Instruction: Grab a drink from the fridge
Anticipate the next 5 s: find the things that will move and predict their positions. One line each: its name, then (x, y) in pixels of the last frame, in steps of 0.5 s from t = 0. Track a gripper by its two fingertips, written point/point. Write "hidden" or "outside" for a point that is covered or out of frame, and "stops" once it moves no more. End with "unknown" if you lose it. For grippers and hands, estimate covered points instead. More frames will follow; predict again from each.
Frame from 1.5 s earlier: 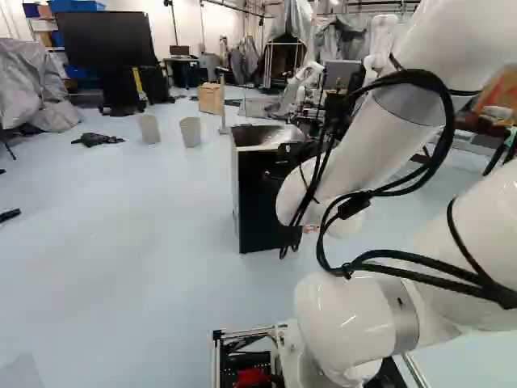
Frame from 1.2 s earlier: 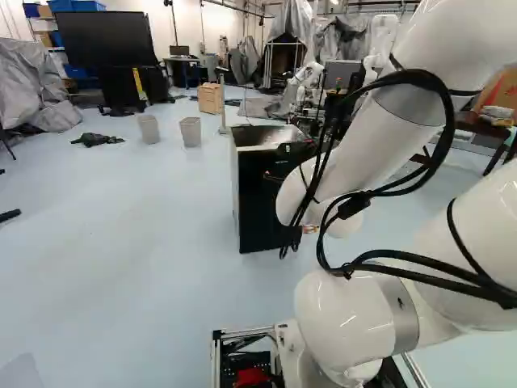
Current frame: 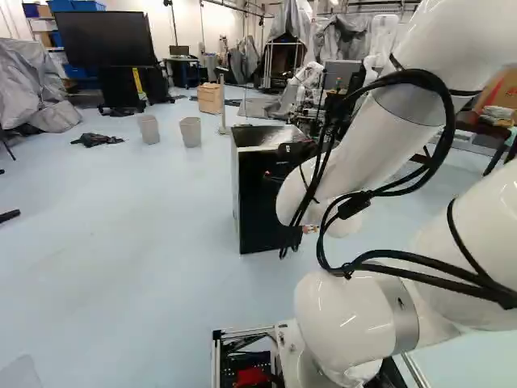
black mini fridge door: (272, 200) (279, 204) (286, 208) (292, 212) stops
robot's right gripper: (267, 174)/(302, 173) (267, 174)/(302, 173) (267, 174)/(302, 173) (267, 174)/(302, 173) (266, 174)/(301, 173) (262, 168)/(297, 168) (259, 167)/(294, 170) (256, 170)/(291, 174) (254, 171)/(288, 176) (252, 173)/(285, 179) (251, 176)/(283, 183)

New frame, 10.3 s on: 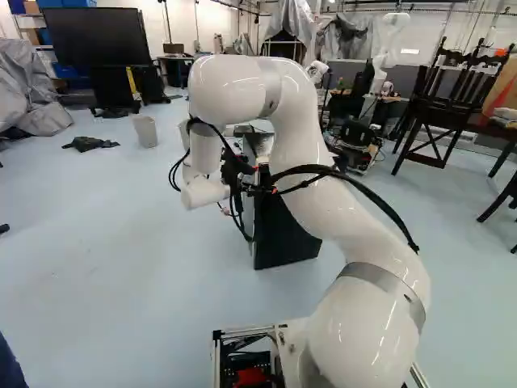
robot's right gripper: (258, 170)/(279, 185) (260, 170)/(281, 185) (261, 174)/(283, 188) (261, 178)/(286, 192) (260, 182)/(286, 194) (251, 180)/(276, 192) (247, 175)/(271, 189) (248, 173)/(271, 187) (251, 172)/(273, 186) (255, 171)/(277, 186) (258, 170)/(279, 185)

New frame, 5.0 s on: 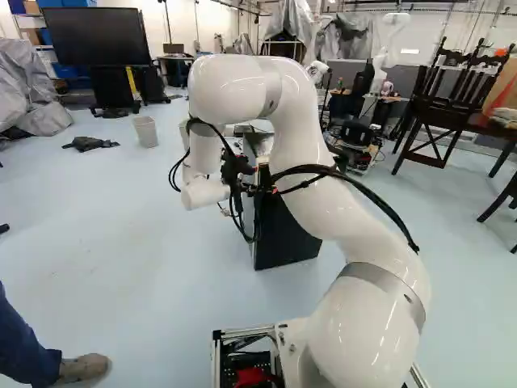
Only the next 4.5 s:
black mini fridge door: (292, 213) (293, 213) (294, 215) (295, 218) (297, 222) (300, 225) (301, 228) (307, 231) (314, 236) (322, 240)
robot's right gripper: (258, 170)/(279, 185) (262, 170)/(283, 185) (264, 173)/(287, 188) (266, 180)/(291, 194) (262, 184)/(289, 196) (267, 181)/(293, 194) (277, 184)/(304, 196) (290, 189)/(320, 200) (307, 195)/(338, 206) (326, 200)/(360, 212)

